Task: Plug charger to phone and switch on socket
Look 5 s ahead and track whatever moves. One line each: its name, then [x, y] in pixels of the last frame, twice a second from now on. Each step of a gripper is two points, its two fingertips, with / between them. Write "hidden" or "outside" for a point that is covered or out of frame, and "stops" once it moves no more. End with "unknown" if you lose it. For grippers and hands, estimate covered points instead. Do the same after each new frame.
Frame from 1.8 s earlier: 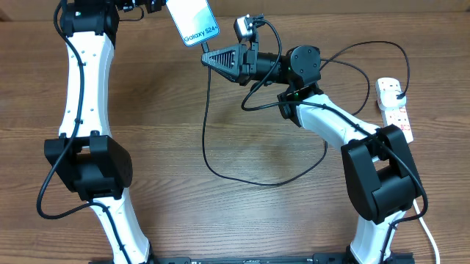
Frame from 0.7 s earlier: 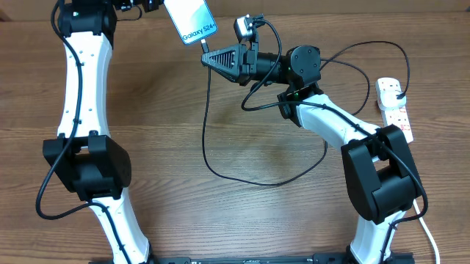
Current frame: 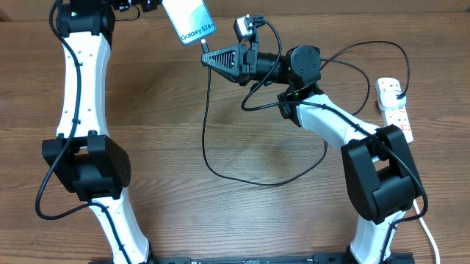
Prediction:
Galaxy smartphone: [187, 14] [187, 14] [190, 15] [193, 16] [195, 18] [194, 23] [193, 27] [192, 28] [192, 29] [185, 31] [172, 33]
robot's right gripper: [204, 58]/[204, 58] [204, 58]/[204, 58] [204, 58]/[204, 58] [204, 58]/[204, 58] [204, 60]/[204, 60] [202, 67]/[202, 67] [201, 70]/[201, 70] [201, 71]/[201, 71] [201, 71]/[201, 71] [205, 60]/[203, 67] [219, 64]/[226, 83]

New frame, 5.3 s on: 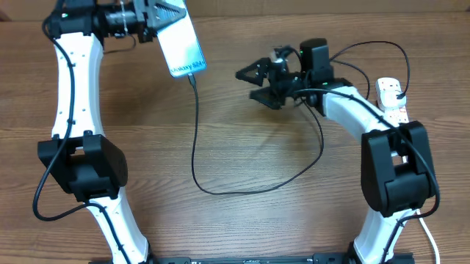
Galaxy smartphone: [179, 40] [210, 62] [240, 82] [255, 98] [258, 105] [258, 108] [258, 108] [257, 108] [257, 110] stops
black charger cable: [294, 120] [299, 125] [305, 128] [310, 130] stops
robot's left gripper: [186, 16]/[187, 16] [220, 44]/[221, 44] [249, 71]/[250, 71] [265, 82]/[265, 82] [262, 93]/[263, 93] [262, 94]/[263, 93] [261, 95]/[264, 93] [260, 95]/[264, 93] [259, 97]/[266, 94] [257, 100]/[265, 95] [251, 103]/[264, 96]
robot's right gripper: [241, 77]/[253, 94] [293, 78]/[312, 96] [315, 81]/[338, 98] [315, 82]/[339, 99] stops

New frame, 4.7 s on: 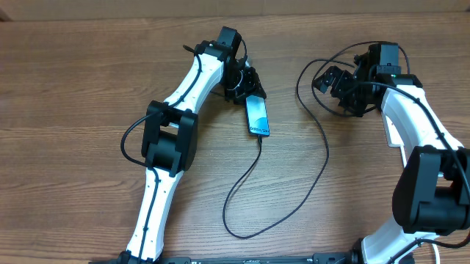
robot's left gripper: [254, 101]/[265, 96] [248, 105]/[261, 98] [244, 107]/[257, 101] [197, 102]/[211, 98] [159, 84]/[201, 73] stops
robot's right gripper: [315, 84]/[340, 102] [315, 84]/[340, 102] [315, 85]/[340, 102] [315, 85]/[340, 102] [315, 85]/[340, 102] [315, 89]/[339, 107] [390, 52]/[417, 76] outside [414, 89]/[429, 108] [403, 88]/[422, 105] [398, 91]/[415, 109]

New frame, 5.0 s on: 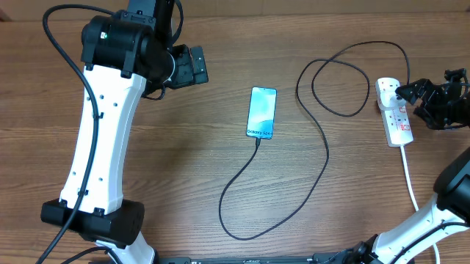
robot's right gripper: [398, 91]/[415, 109] [385, 91]/[404, 107] [385, 92]/[405, 109] [380, 90]/[401, 105] stops

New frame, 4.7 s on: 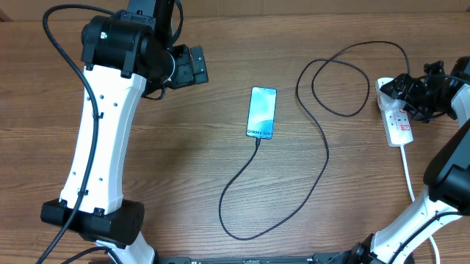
robot's right gripper: [382, 90]/[403, 107] [381, 91]/[403, 108] [380, 91]/[402, 108] [379, 91]/[401, 108] [379, 92]/[401, 109] [379, 92]/[401, 109] [370, 93]/[389, 111] [370, 93]/[389, 112] [385, 98]/[408, 119] [414, 78]/[448, 97] [415, 78]/[448, 97]

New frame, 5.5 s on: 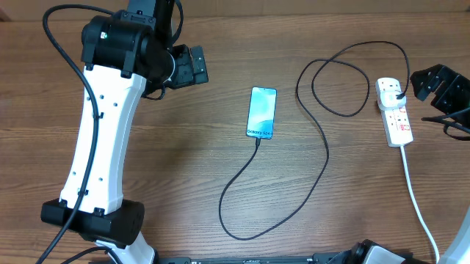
robot's left gripper: [159, 85]/[201, 74] [159, 85]/[201, 74] [161, 85]/[203, 75] [133, 77]/[184, 69] [134, 71]/[184, 62] [126, 90]/[166, 82] [118, 128]/[156, 128] [110, 145]/[145, 141] [120, 154]/[154, 147] [120, 160]/[154, 151] [122, 157]/[160, 153]

